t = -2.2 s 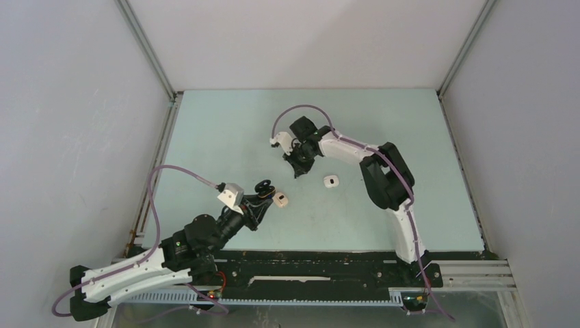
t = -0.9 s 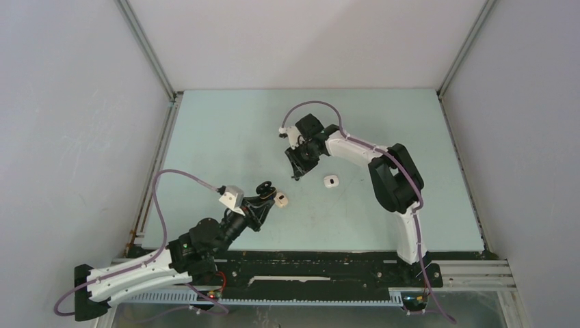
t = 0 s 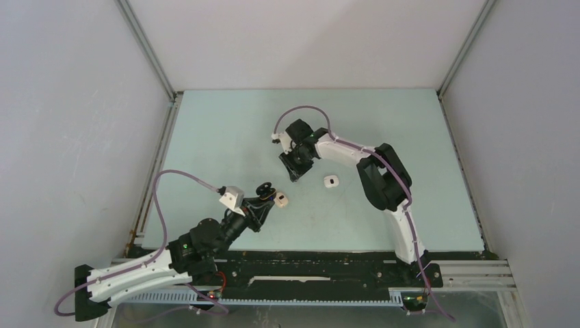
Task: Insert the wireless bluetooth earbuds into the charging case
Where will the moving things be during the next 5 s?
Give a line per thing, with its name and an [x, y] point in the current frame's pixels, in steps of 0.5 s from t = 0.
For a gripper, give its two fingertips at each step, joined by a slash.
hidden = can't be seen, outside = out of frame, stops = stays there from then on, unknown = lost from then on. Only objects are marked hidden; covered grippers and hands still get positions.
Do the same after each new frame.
black charging case: [266, 190] [265, 191] [266, 195] [274, 193] [289, 189] [295, 191] [297, 193] [299, 194] [300, 196] [297, 197] [297, 202]
black earbud: [295, 178] [295, 178] [298, 167] [316, 167] [311, 183] [306, 187] hidden hidden hidden hidden hidden
robot's left gripper: [269, 198]/[273, 200] [268, 198]/[272, 201] [269, 202]/[273, 205] [276, 200]/[279, 203] [291, 195]/[294, 198] [296, 196]/[299, 200] [298, 198]/[301, 202] [300, 200]/[303, 205] [301, 201]/[304, 206] stops
robot's right gripper: [292, 181]/[296, 177] [293, 180]/[296, 178] [315, 170]/[317, 166] [326, 160]/[326, 155] [313, 184]/[312, 181] [309, 187]/[307, 185] [302, 194]/[300, 193] stops

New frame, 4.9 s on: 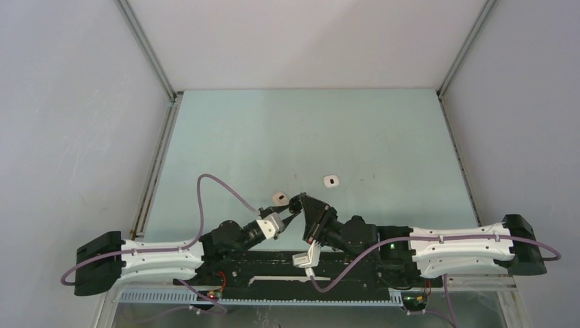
robot's right gripper: [301, 197]/[300, 196] [298, 206]/[296, 205] [294, 206]/[293, 205] [292, 204]/[290, 203] [293, 203]/[291, 202] [291, 204]/[289, 203] [291, 205]/[289, 204] [291, 208]/[287, 207] [294, 208]/[284, 204] [299, 207]/[282, 192] [324, 181]/[319, 148]

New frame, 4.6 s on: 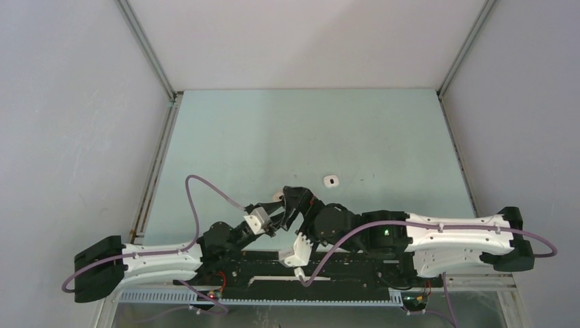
black charging case: hidden hidden hidden [313, 210] [314, 213] [315, 215] [317, 216] stops
robot's left gripper: [291, 200]/[295, 205] [296, 207]/[299, 212] [310, 209]/[312, 215] [314, 214]/[316, 219] [315, 217]/[316, 223] [316, 219]/[317, 225] [317, 221]/[318, 226] [318, 222]/[319, 228] stops
robot's right gripper: [301, 207]/[284, 189] [328, 176]/[326, 144] [339, 215]/[330, 187] [327, 221]/[319, 198] [316, 217]/[311, 197] [313, 219]/[308, 199] [320, 225]/[314, 203] [322, 221]/[317, 200] [322, 220]/[317, 200] [320, 222]/[315, 202] [319, 224]/[314, 204]

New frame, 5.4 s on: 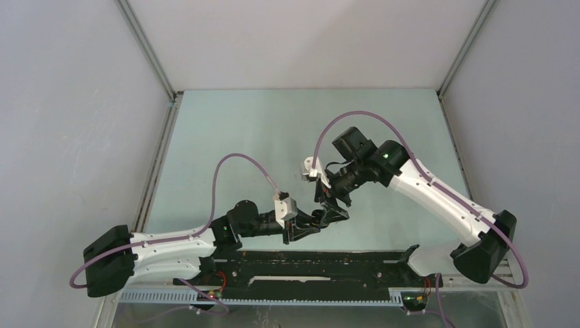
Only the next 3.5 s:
black charging case: [319, 218] [320, 213] [325, 203] stops
robot's left gripper: [319, 223]/[320, 229] [318, 216]/[320, 221] [317, 209]/[320, 212] [336, 206]/[340, 207] [330, 209]/[334, 209] [306, 205]/[316, 207] [277, 184]/[291, 188] [210, 157]/[238, 151]
robot's right gripper: [321, 223]/[315, 202] [327, 231]/[322, 210] [355, 193]/[368, 172] [361, 183]/[379, 163] [361, 183]/[380, 164] [360, 184]/[379, 165] [364, 178]/[385, 162] [378, 157]/[406, 149]

